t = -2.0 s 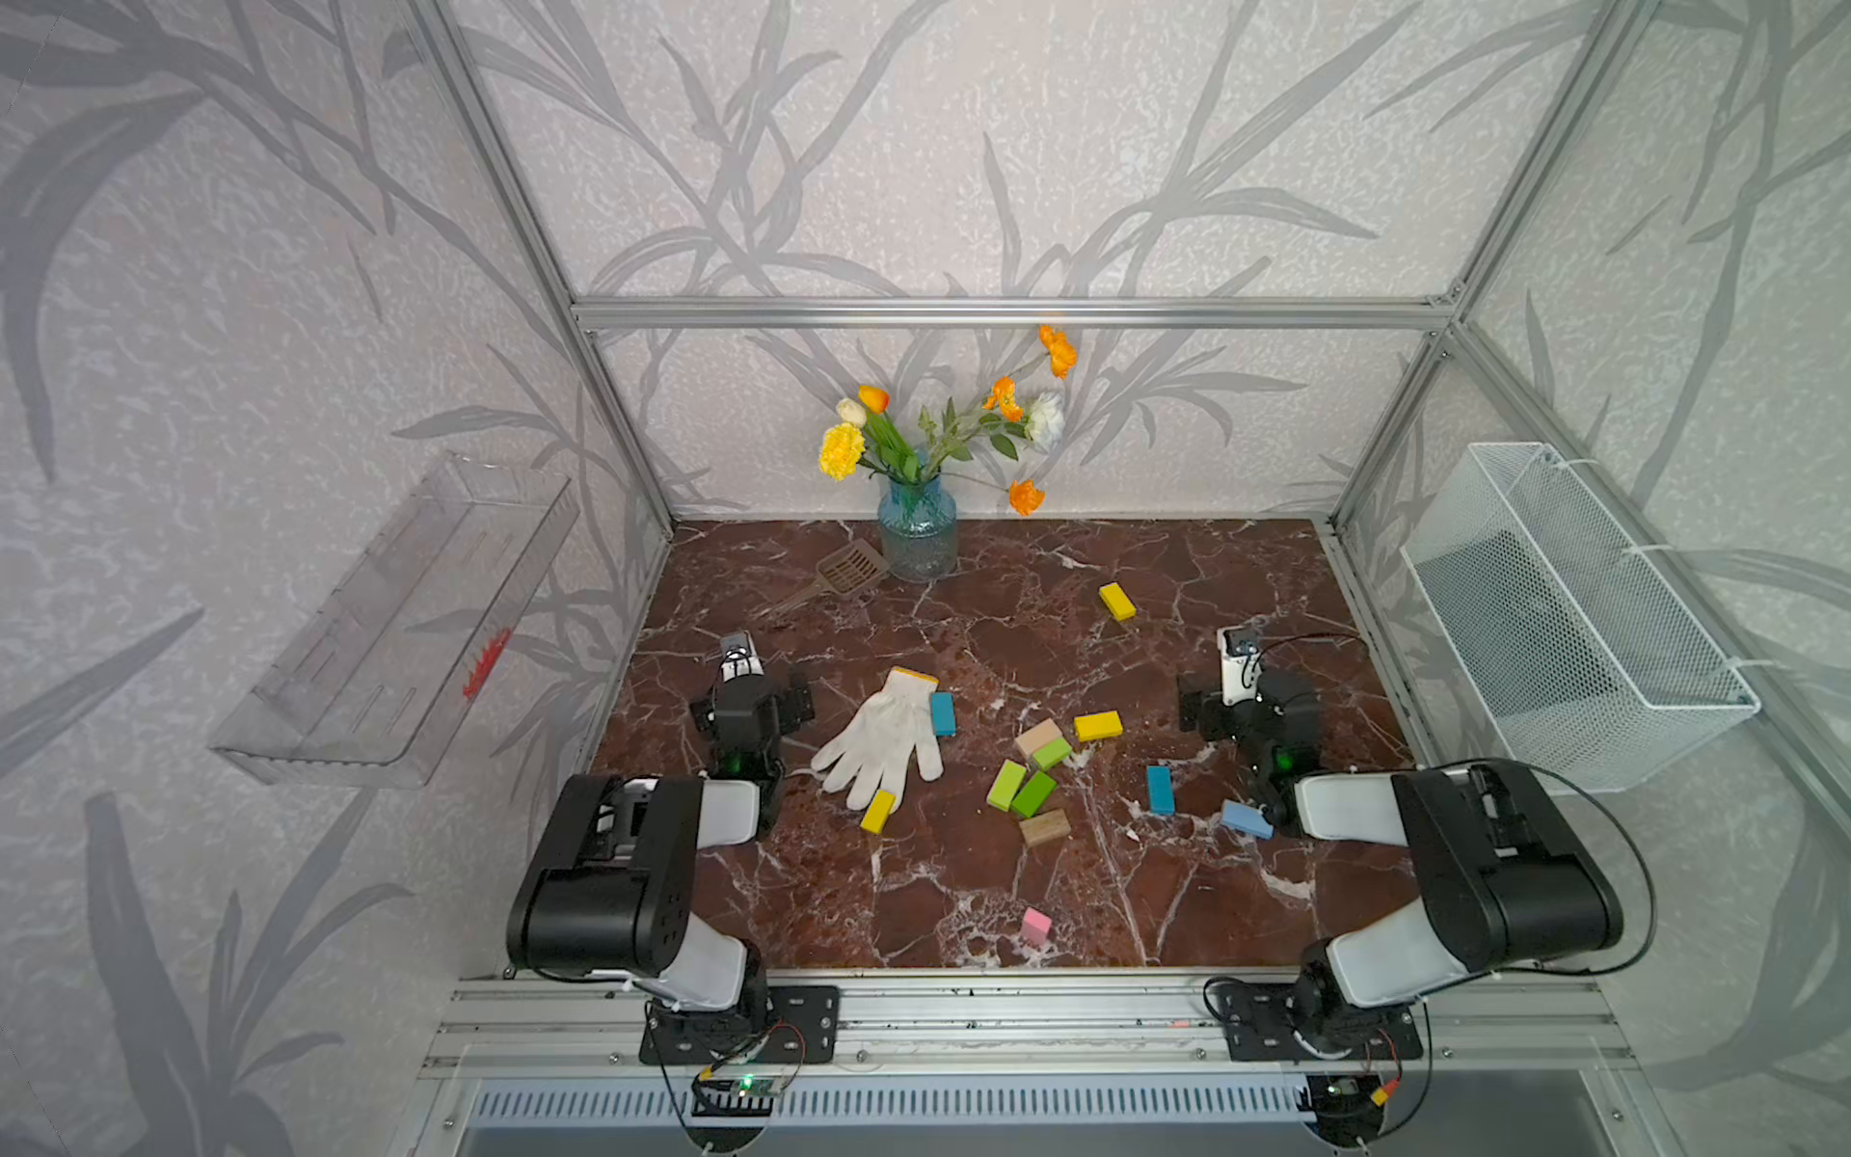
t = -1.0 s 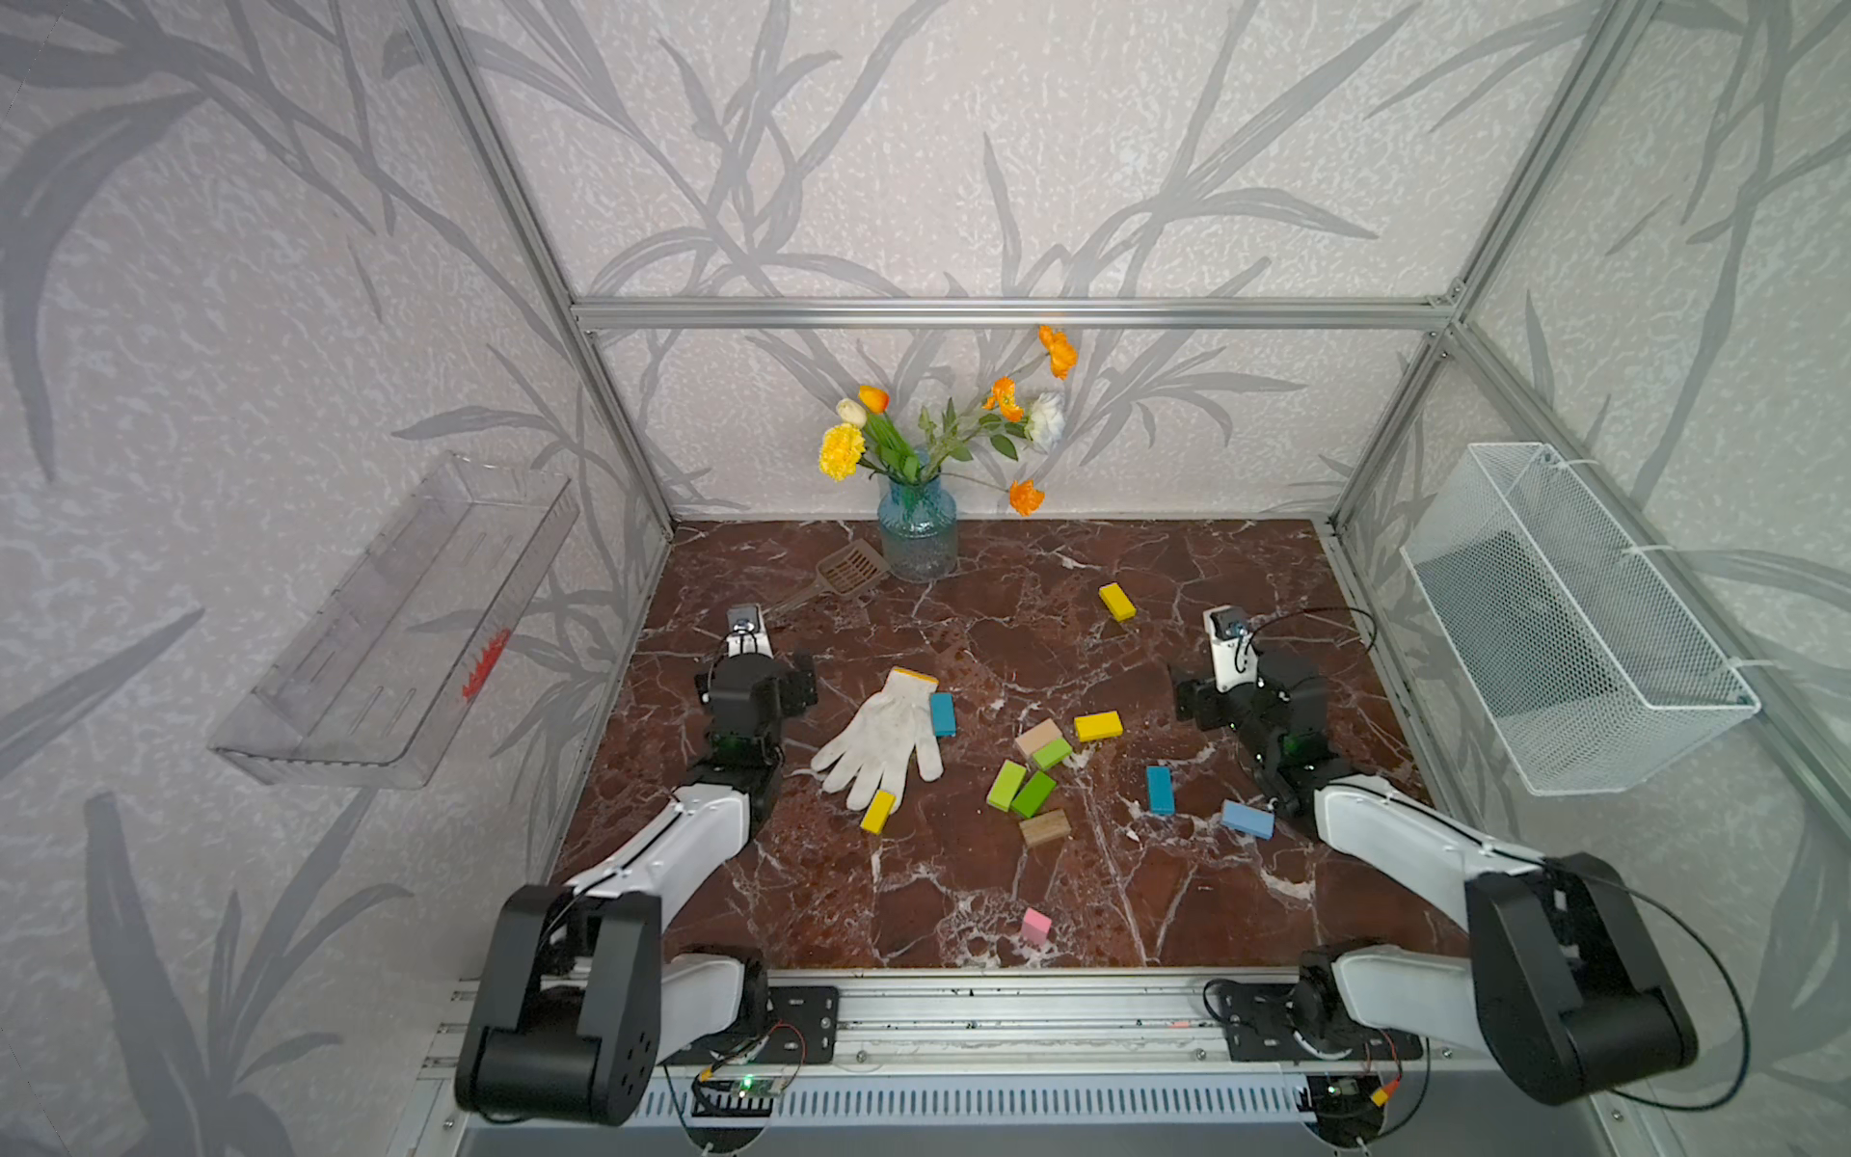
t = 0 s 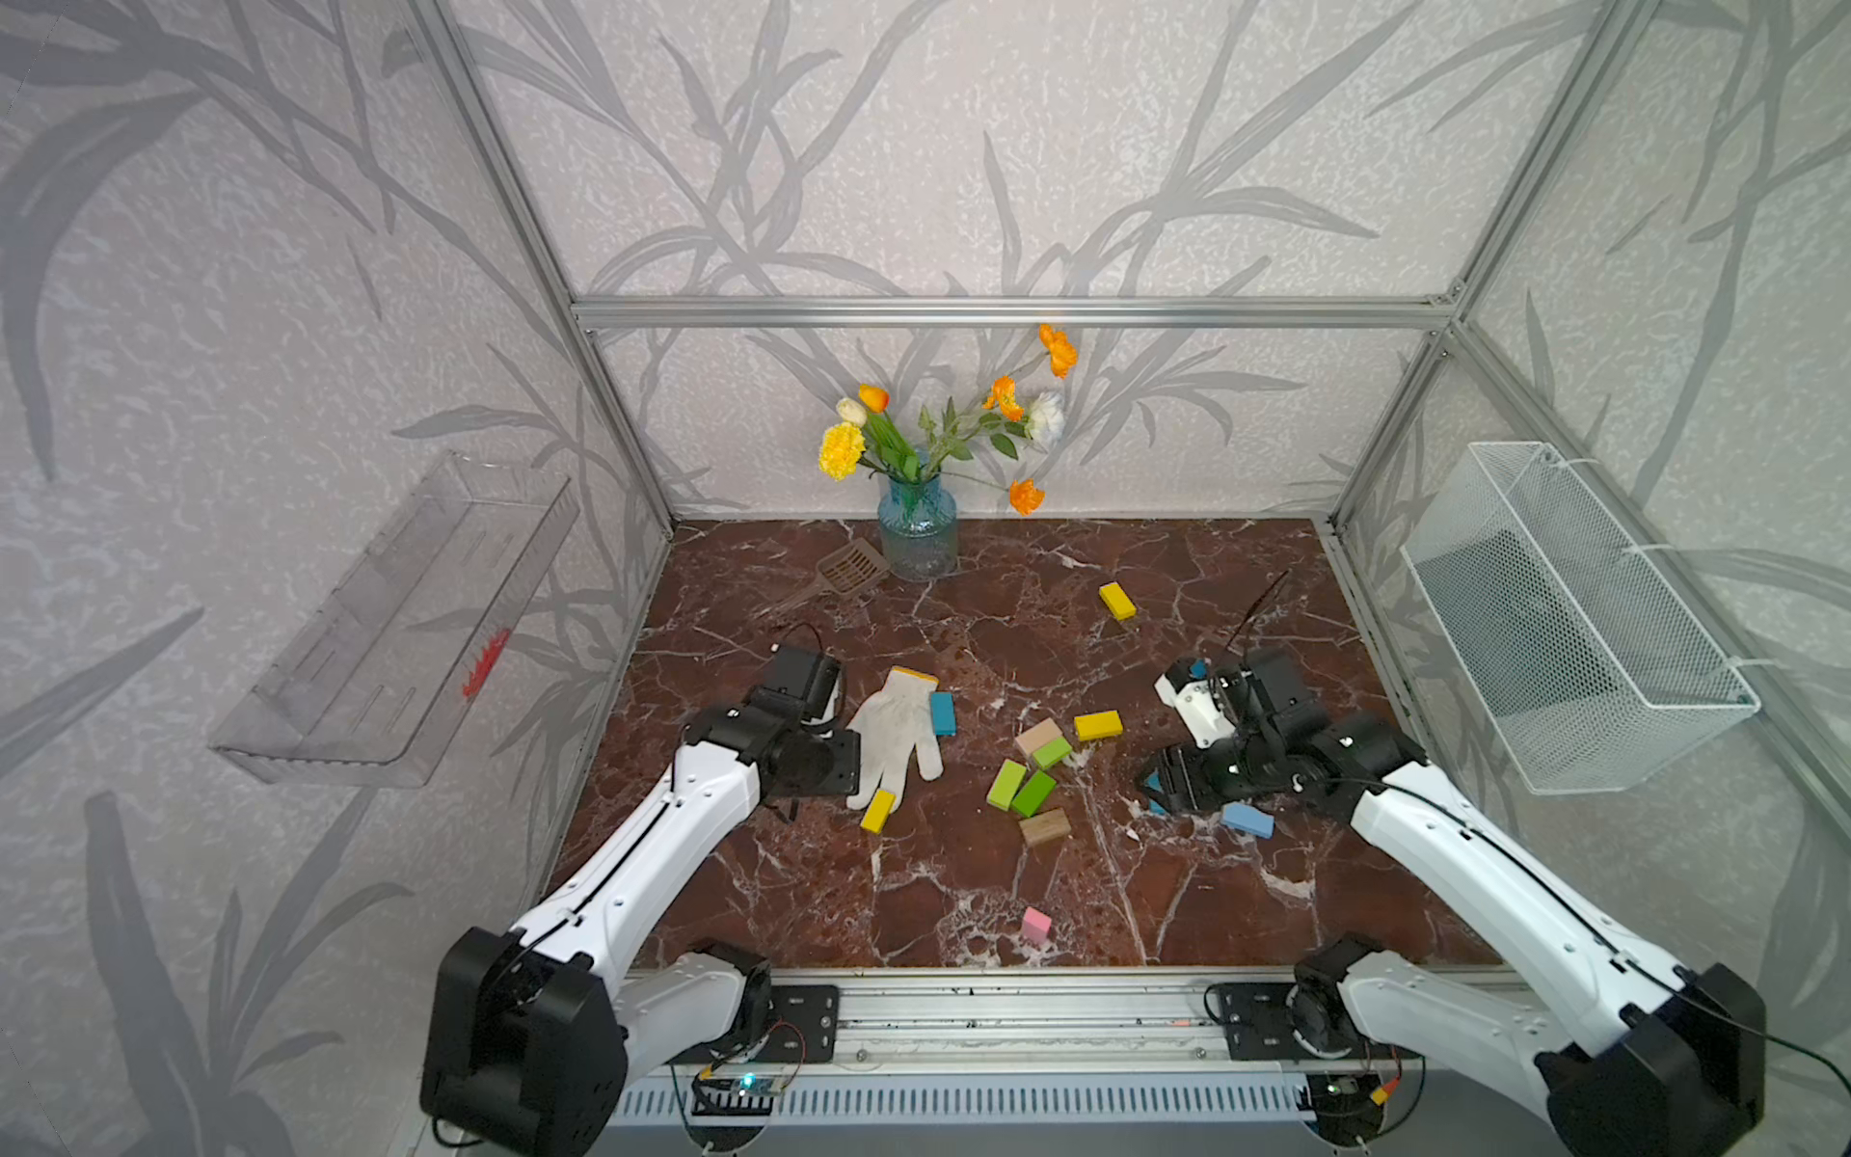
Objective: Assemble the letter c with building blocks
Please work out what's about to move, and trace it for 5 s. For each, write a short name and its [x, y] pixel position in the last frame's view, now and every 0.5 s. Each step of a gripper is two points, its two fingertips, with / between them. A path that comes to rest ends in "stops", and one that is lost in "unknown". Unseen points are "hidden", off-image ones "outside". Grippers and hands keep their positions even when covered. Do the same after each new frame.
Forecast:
yellow block: [879, 813] [879, 813] [879, 813] [881, 810] [887, 795] [912, 753] [964, 683] [994, 659] stops
robot's left gripper: [813, 773]/[854, 771] [848, 792]/[886, 794] [863, 805]/[895, 808] [864, 810]/[895, 814] [873, 809]/[892, 811] [903, 747]/[921, 746] [963, 680]/[979, 678] [995, 653]/[1010, 652] [991, 666]/[1006, 665] stops
robot's right gripper: [1137, 784]/[1177, 774] [1132, 787]/[1173, 778] [1128, 786]/[1169, 778] [1126, 786]/[1168, 778] [1126, 786]/[1168, 779] [1125, 754]/[1165, 753] [1129, 731]/[1170, 736] [1144, 717]/[1184, 726] stops

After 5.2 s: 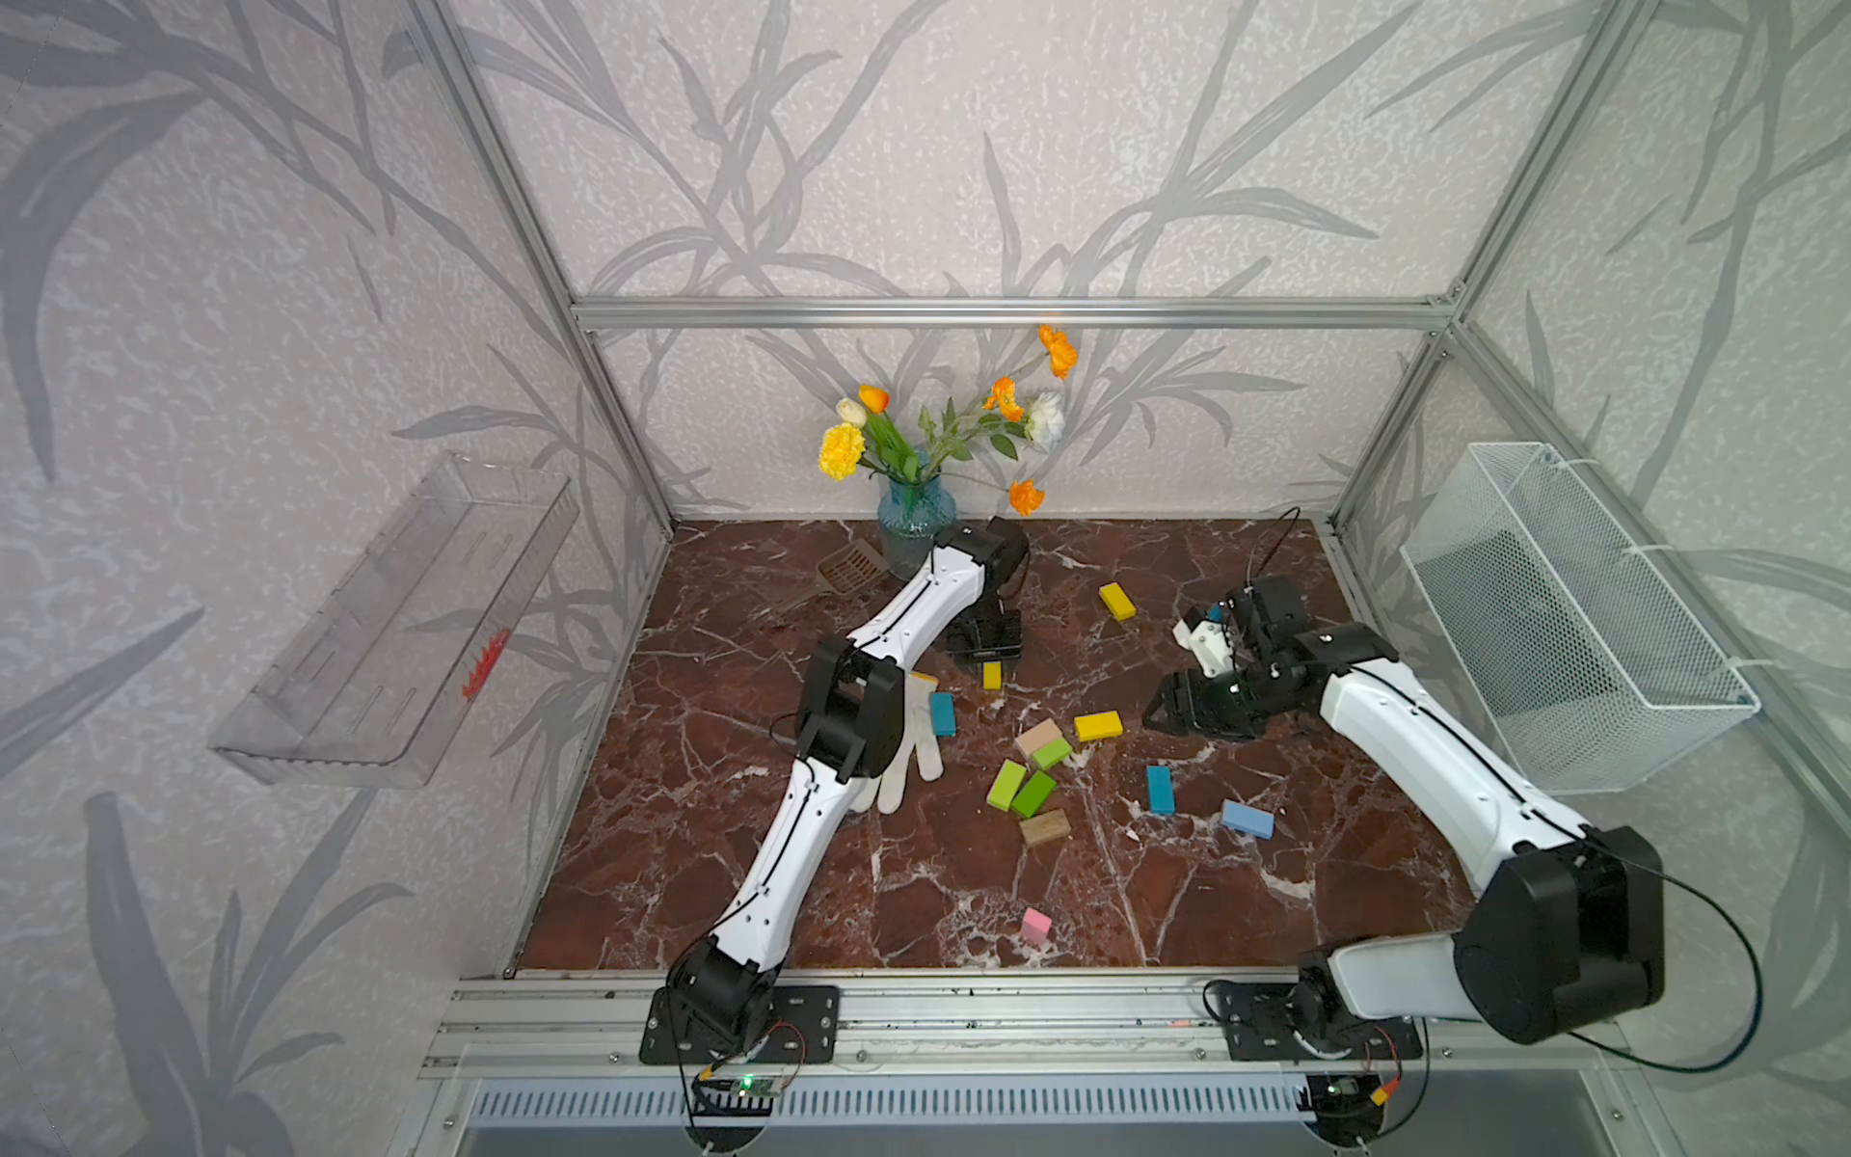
robot's left gripper: [982, 675]/[1013, 672] [961, 700]/[994, 696] [942, 724]/[976, 720] [938, 733]/[972, 727] [936, 732]/[971, 726] [934, 735]/[969, 728] stops
robot's right gripper: [1143, 722]/[1183, 727] [1102, 773]/[1135, 757] [1078, 739]/[1112, 746] [1057, 739]/[1084, 756] [1044, 743]/[1070, 761] [1040, 741]/[1066, 760] [1041, 740]/[1065, 758] [1053, 751]/[1078, 768] [1028, 736]/[1046, 745] [1041, 759]/[1043, 759] [1035, 758]/[1037, 759]

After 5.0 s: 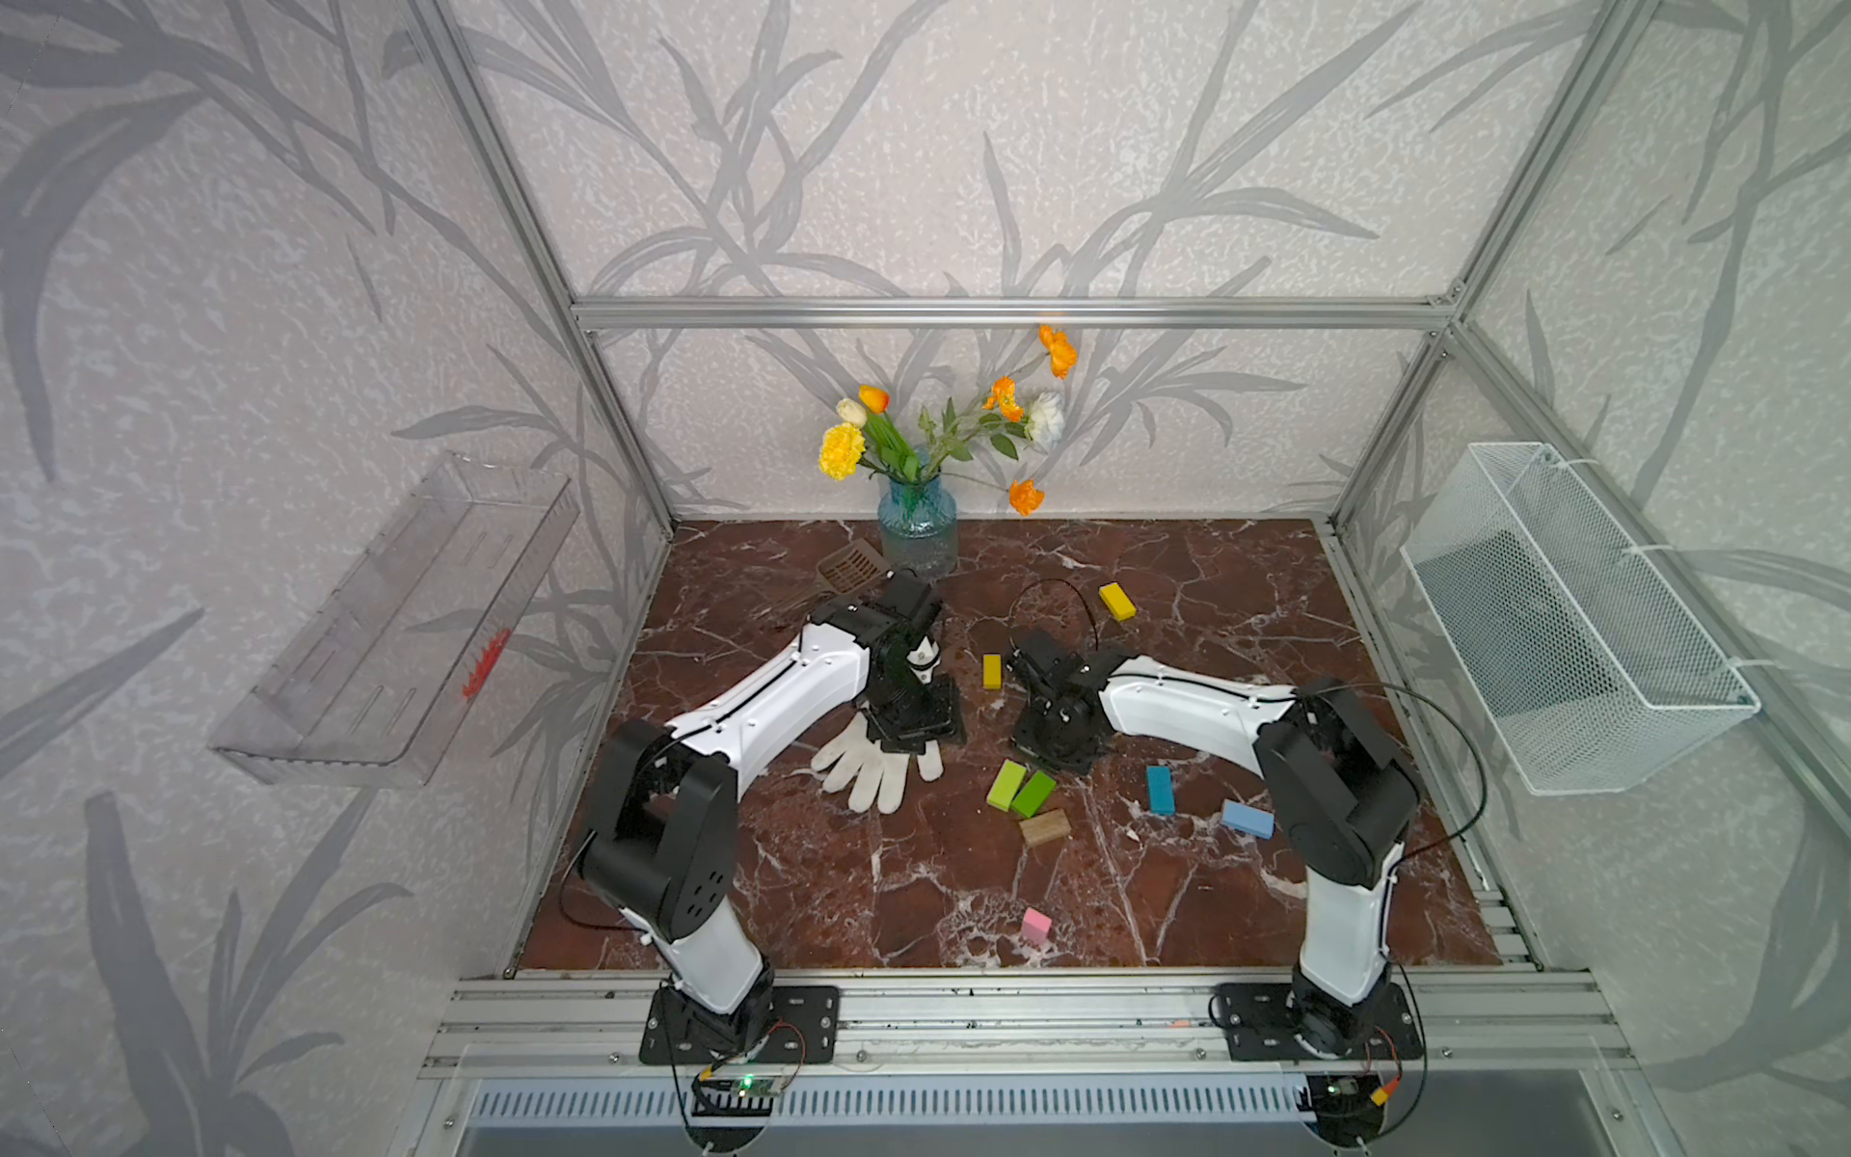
green block: hidden [1047, 755] hidden hidden hidden [1073, 743] [1073, 743] [1073, 745] [1069, 740] [1036, 701] [995, 696]
robot's right gripper: [1035, 758]/[1037, 759] [1055, 752]/[1057, 753] [1039, 763]/[1041, 764] [1031, 764]/[1033, 764] [1058, 755]/[1060, 756] [1053, 733]/[1097, 755] [1066, 722]/[1099, 743] [1068, 733]/[1093, 750] [1075, 736]/[1090, 744] [1026, 685]/[1042, 688] [980, 694]/[996, 694]

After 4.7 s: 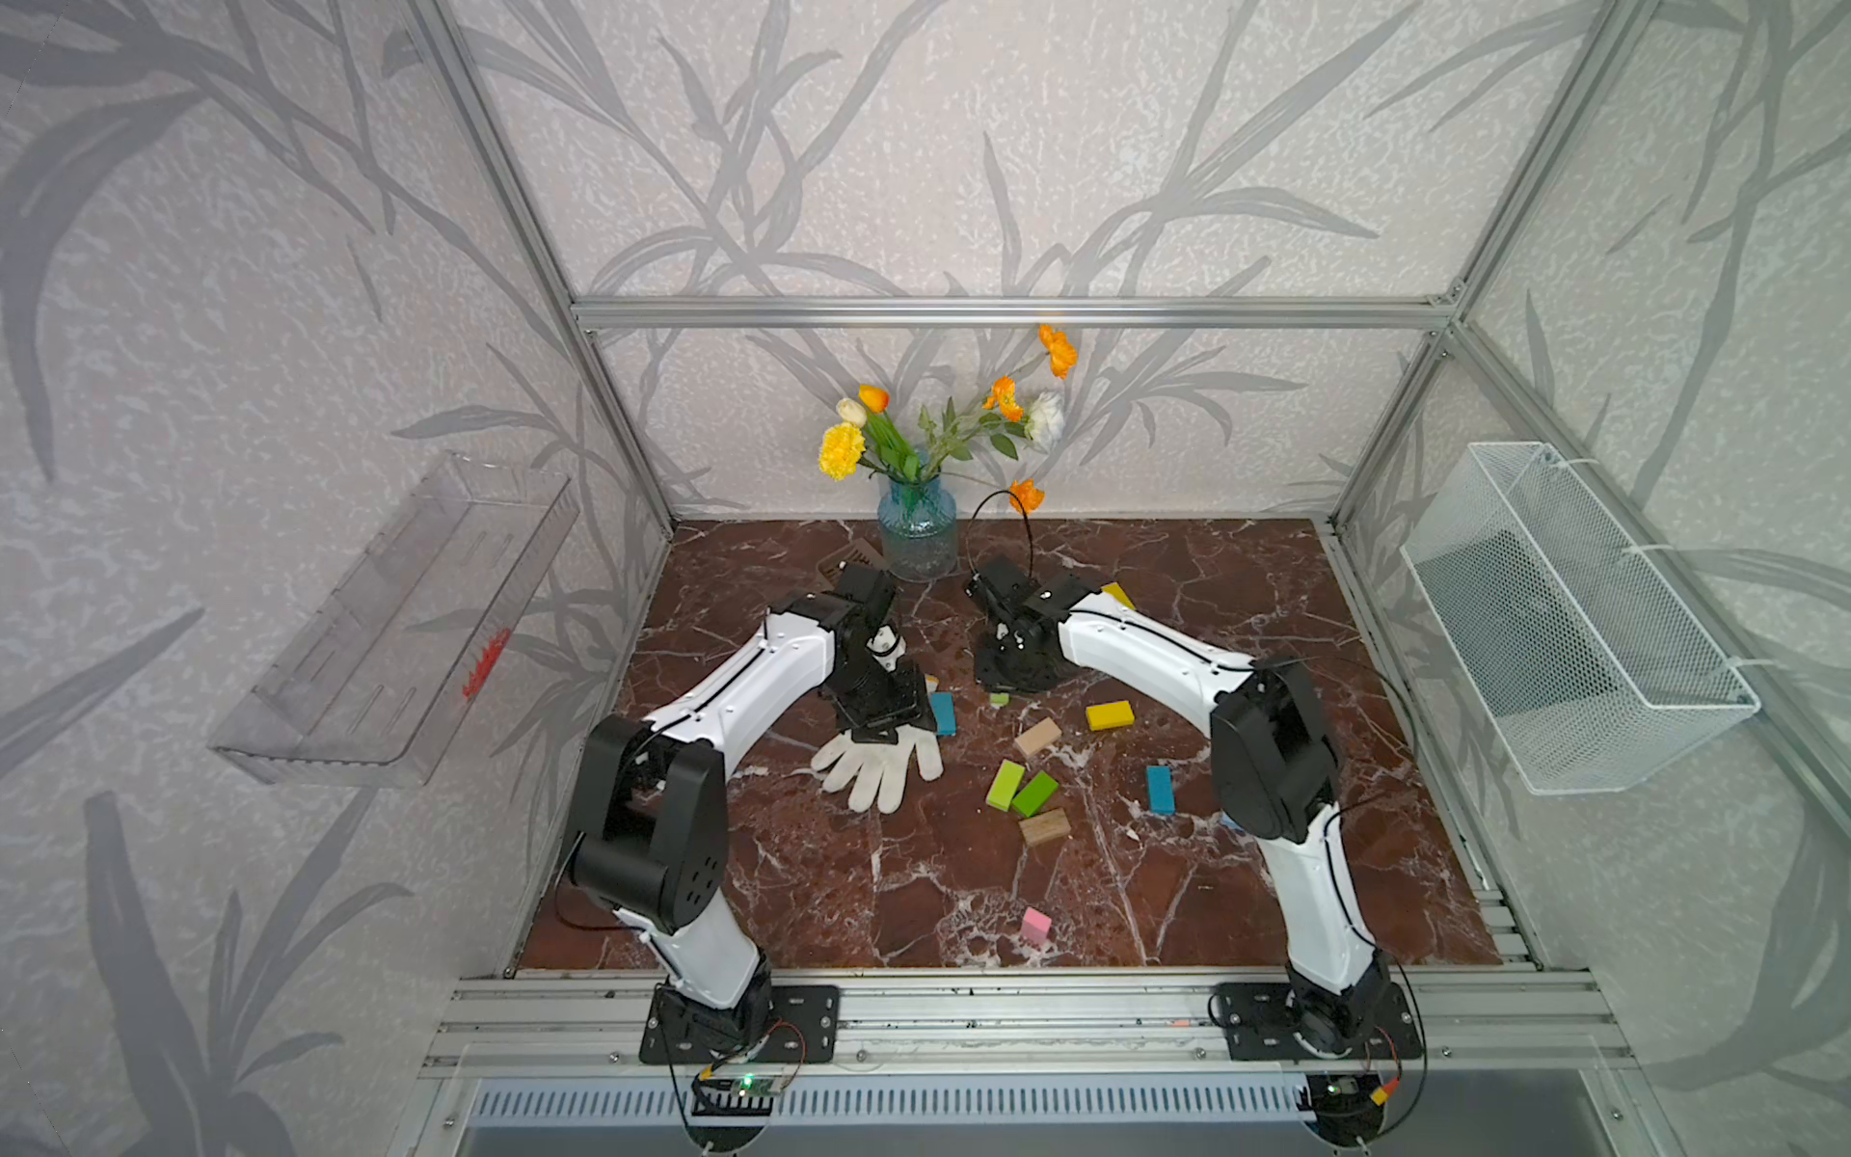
robot's right gripper: [991, 682]/[1007, 684] [981, 695]/[997, 695] [983, 705]/[1000, 704] [984, 708]/[999, 708] [983, 702]/[998, 703] [985, 703]/[1003, 703] [985, 703]/[1003, 703] [980, 700]/[1001, 700] [971, 702]/[1009, 702] [982, 723]/[1028, 720] [1034, 729]/[1076, 730]

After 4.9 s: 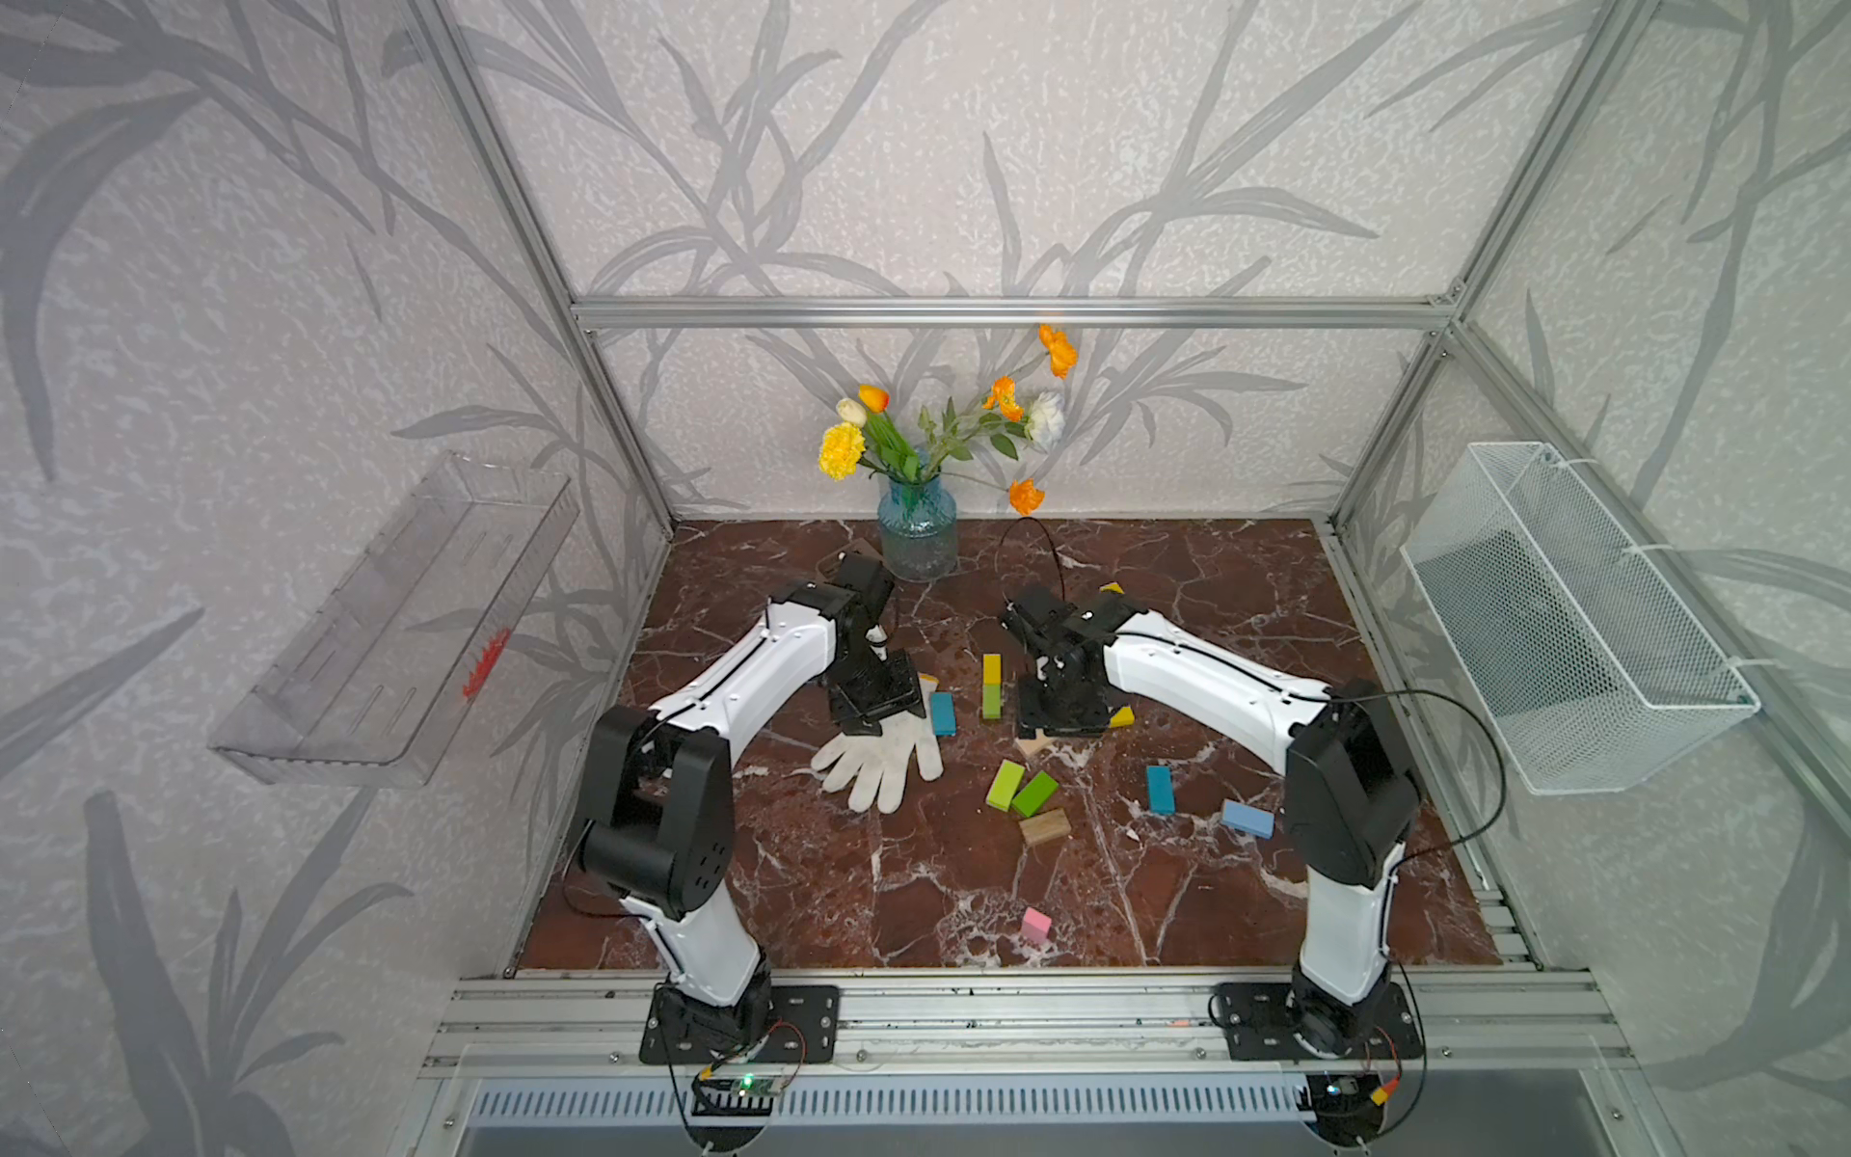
teal block: [943, 714] [943, 714] [943, 715] [944, 716] [945, 717] [946, 717] [949, 716] [975, 706] [1002, 697] [1034, 695] [1047, 698]
robot's left gripper: [886, 730]/[924, 715] [920, 704]/[957, 694] [921, 715]/[955, 708] [932, 716]/[957, 712] [938, 716]/[958, 714] [935, 719]/[957, 716] [939, 716]/[957, 714] [955, 688]/[973, 690] [1003, 687]/[1019, 693] [1035, 686]/[1050, 694] [1043, 689]/[1058, 698]
robot's right gripper: [1026, 730]/[1068, 731] [1058, 718]/[1101, 724] [1055, 715]/[1102, 724] [1058, 715]/[1105, 725] [1068, 713]/[1114, 724] [1070, 710]/[1117, 720] [1072, 705]/[1118, 716] [1087, 686]/[1114, 701] [1069, 662]/[1092, 680] [1057, 663]/[1072, 679] [1056, 673]/[1062, 680]

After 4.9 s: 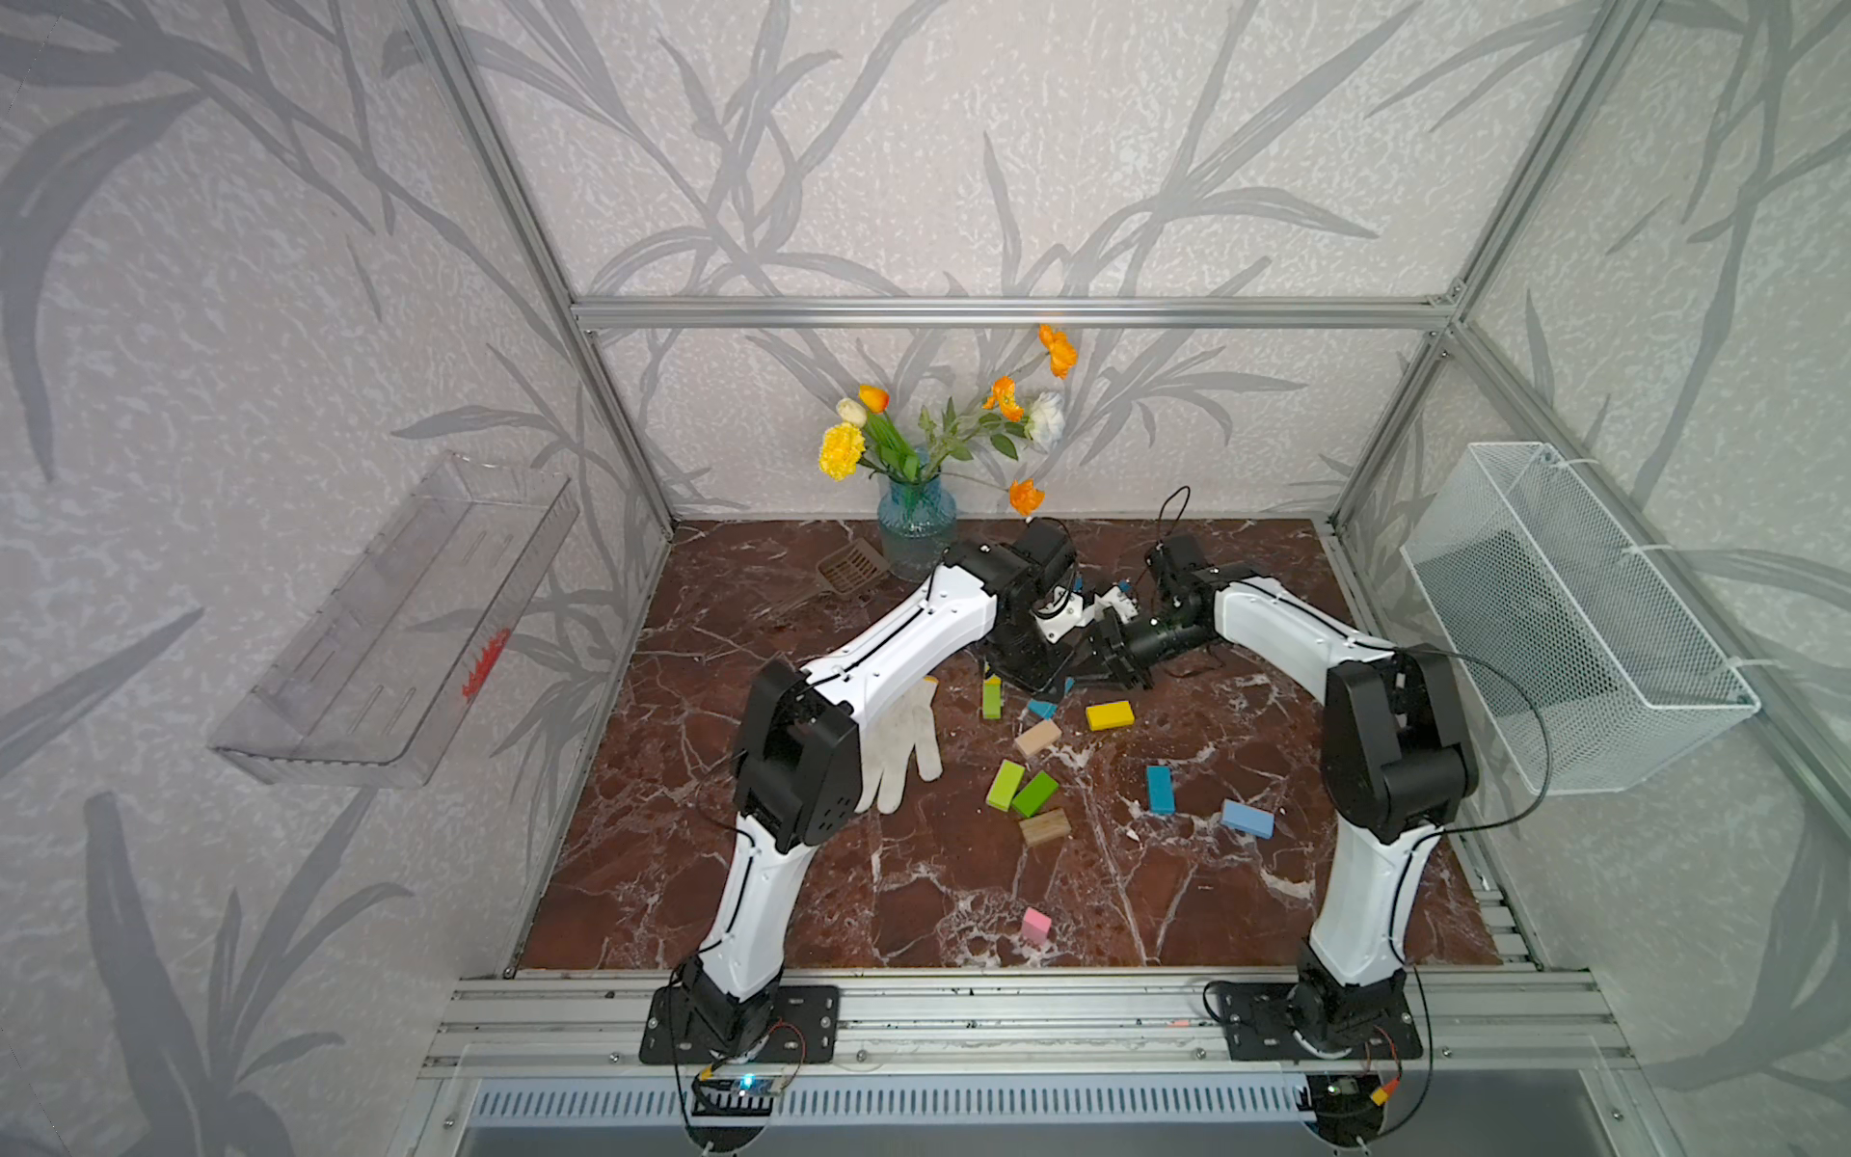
teal block: [1047, 700] [1045, 684] [1038, 660] [1016, 629] [1011, 627] [1005, 632] [1001, 639] stops
robot's left gripper: [1043, 689]/[1058, 697] [1026, 687]/[1057, 700] [958, 670]/[990, 666] [938, 685]/[969, 675] [935, 695]/[965, 685] [935, 694]/[965, 683] [935, 697]/[966, 687] [936, 697]/[966, 687] [935, 698]/[965, 687] [923, 709]/[957, 702] [930, 730]/[966, 726]
robot's right gripper: [1056, 673]/[1064, 681] [1056, 678]/[1061, 684] [1053, 641]/[1057, 647] [1024, 623]/[1028, 629] [1025, 610]/[1029, 616] [1016, 617]/[1021, 623] [1012, 630]/[1016, 636] [1010, 633]/[1022, 649] [1018, 633]/[1034, 650] [1030, 627]/[1051, 639] [1051, 695]/[1088, 696]

